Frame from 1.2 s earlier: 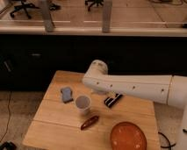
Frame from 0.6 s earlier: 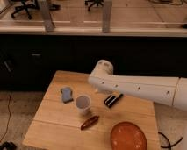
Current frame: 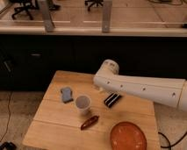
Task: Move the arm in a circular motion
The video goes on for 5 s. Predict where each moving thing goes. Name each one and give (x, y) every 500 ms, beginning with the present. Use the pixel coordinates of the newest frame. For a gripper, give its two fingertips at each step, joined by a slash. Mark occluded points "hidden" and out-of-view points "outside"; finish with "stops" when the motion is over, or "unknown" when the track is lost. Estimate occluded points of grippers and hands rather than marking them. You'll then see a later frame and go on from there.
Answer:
robot's right gripper: (121, 98)/(101, 96) (123, 97)/(103, 96) (124, 96)/(104, 97) (125, 96)/(105, 97) (126, 94)/(107, 97) (127, 94)/(108, 96) (130, 93)/(111, 96) (132, 94)/(113, 96) (135, 94)/(115, 96) (137, 94)/(117, 96) (139, 94)/(120, 96)

